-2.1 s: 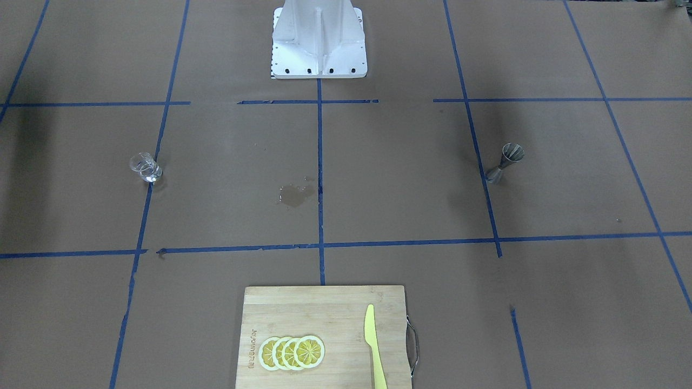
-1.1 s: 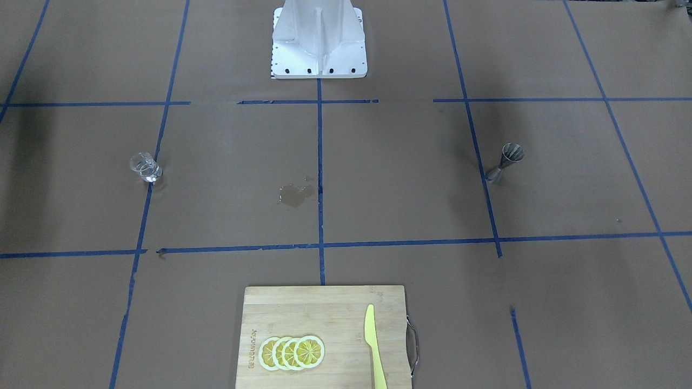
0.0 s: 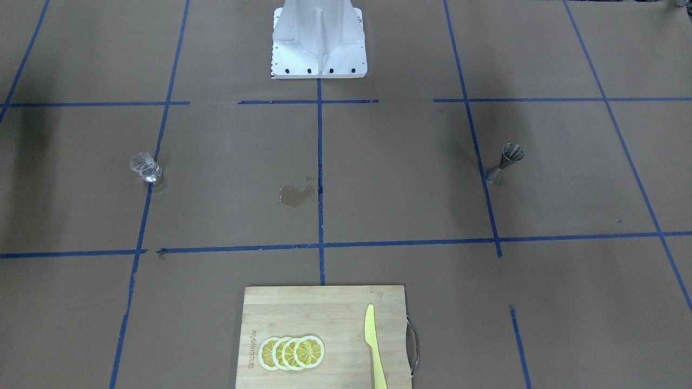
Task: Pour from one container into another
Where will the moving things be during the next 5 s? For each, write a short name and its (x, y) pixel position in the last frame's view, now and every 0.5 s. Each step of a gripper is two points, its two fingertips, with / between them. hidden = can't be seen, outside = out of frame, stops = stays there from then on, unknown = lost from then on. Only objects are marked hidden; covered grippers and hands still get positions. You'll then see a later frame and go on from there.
robot's left gripper: outside outside outside/(667, 154) (647, 163)/(610, 156) (586, 156)/(552, 150) (549, 144)/(516, 138) (537, 144)/(502, 141) (519, 150)/(483, 148) (520, 156)/(484, 155) (515, 160)/(480, 158) (524, 163)/(490, 162)

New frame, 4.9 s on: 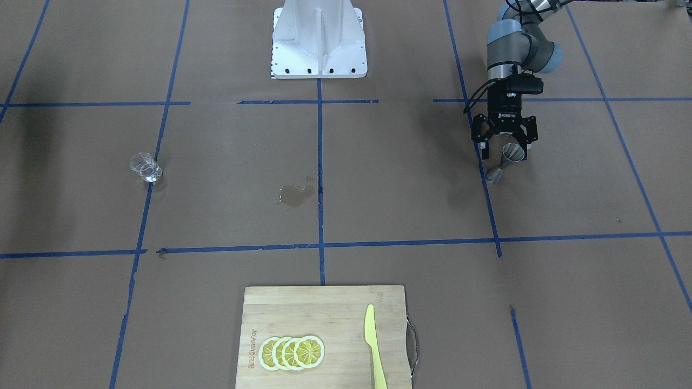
steel double-cone jigger: (505, 162) (505, 162) (506, 162) (507, 162) (508, 162) (505, 158) (502, 153) (481, 151) (455, 148) (426, 144) (418, 143)
robot's left gripper: (522, 162)/(487, 161) (527, 165)/(493, 164) (527, 166)/(493, 166) (521, 170)/(486, 170) (516, 175)/(494, 175) (508, 176)/(500, 176) (503, 169)/(495, 169) (482, 168)/(474, 166) (459, 165)/(450, 163) (425, 161)/(416, 159) (416, 160)/(406, 158)
robot's right gripper: outside outside outside outside outside outside outside outside outside outside (68, 167)/(29, 176)

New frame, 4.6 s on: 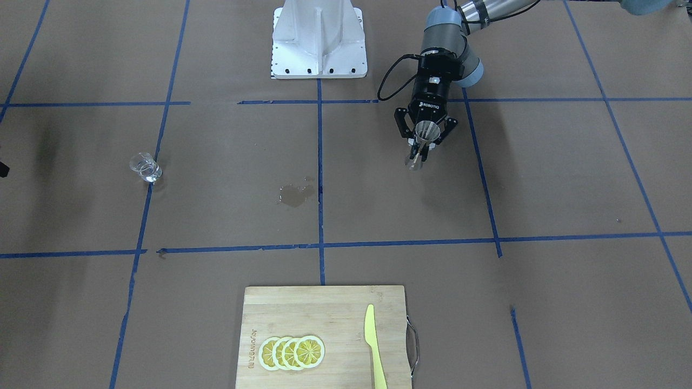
robot's right gripper: (5, 175)/outside (79, 162)/(40, 171) (141, 142)/(104, 148) (179, 126)/(141, 133) (168, 135)/(128, 139) (168, 143)/(128, 145) (172, 150)/(133, 152) (170, 155)/(132, 157) (166, 159)/(127, 160) (166, 163)/(127, 163) (166, 166)/(127, 167)

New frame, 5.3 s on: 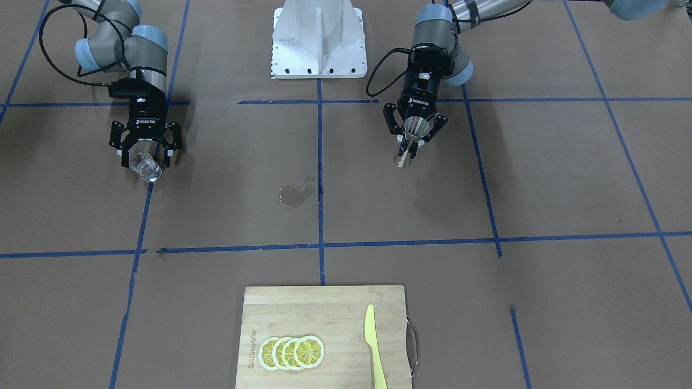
clear glass cup: (146, 168) (146, 168) (146, 167) (148, 167) (150, 167) (161, 160) (178, 149) (201, 133) (225, 115) (249, 92) (274, 68)
steel double-cone jigger: (410, 142) (410, 142) (410, 142) (410, 142) (410, 142) (409, 142) (403, 141) (384, 140) (366, 138) (351, 132) (336, 126)
robot's left gripper: (412, 159)/(402, 156) (412, 159)/(402, 156) (412, 159)/(403, 157) (412, 159)/(403, 157) (412, 158)/(403, 156) (412, 157)/(403, 155) (409, 159)/(399, 157) (390, 161)/(381, 158) (360, 155)/(352, 151) (336, 148)/(329, 142) (331, 144)/(324, 138)
robot's right gripper: (166, 168)/(128, 169) (166, 171)/(128, 171) (169, 172)/(131, 173) (166, 175)/(132, 176) (160, 178)/(139, 179) (178, 172)/(157, 174) (189, 160)/(166, 163) (213, 147)/(189, 150) (242, 122)/(219, 126) (272, 89)/(248, 93) (288, 75)/(264, 77)

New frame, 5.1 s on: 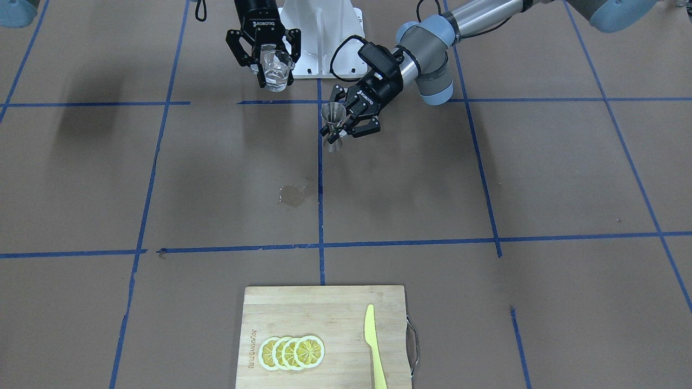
clear glass cup: (276, 69) (280, 82) (279, 83) (277, 83) (276, 81) (275, 80) (275, 79) stops
steel double-cone jigger: (333, 124) (319, 122) (313, 123) (308, 123) (304, 123) (301, 123) (297, 122) stops
robot's left gripper: (328, 142)/(322, 136) (313, 139)/(307, 133) (307, 141)/(302, 135) (304, 140)/(298, 134) (297, 141)/(291, 134) (295, 140)/(289, 134) (292, 140)/(286, 133) stops
robot's right gripper: (289, 77)/(265, 80) (293, 91)/(269, 92) (293, 91)/(269, 92) (286, 91)/(263, 90) (282, 90)/(260, 88) (279, 89)/(257, 86) (280, 88)/(258, 85) (279, 89)/(259, 85) (278, 90)/(259, 85) (274, 90)/(256, 85) (272, 89)/(255, 84)

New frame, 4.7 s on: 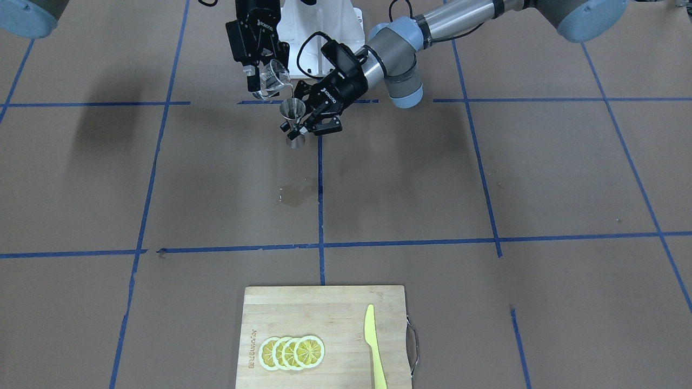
clear glass cup: (270, 80) (268, 80) (267, 79) (264, 78) (264, 77) (266, 74) (266, 73) (258, 76) (251, 78) (244, 81) (239, 84)
steel double-cone jigger: (294, 121) (294, 121) (294, 121) (295, 120) (295, 120) (294, 119) (300, 120) (322, 124) (344, 128) (387, 134) (457, 141)
robot's left gripper: (288, 138)/(282, 132) (288, 138)/(282, 131) (288, 138)/(282, 131) (288, 138)/(283, 131) (289, 137)/(283, 131) (288, 136)/(283, 130) (288, 135)/(282, 128) (293, 137)/(287, 131) (317, 142)/(310, 136) (383, 154)/(374, 150) (462, 163)/(453, 160)
robot's right gripper: (273, 90)/(255, 84) (271, 88)/(254, 83) (267, 89)/(251, 82) (263, 88)/(248, 81) (263, 87)/(247, 80) (267, 85)/(249, 79) (273, 84)/(253, 79) (276, 81)/(251, 79) (270, 83)/(243, 84) (256, 92)/(229, 93) (249, 97)/(221, 97)

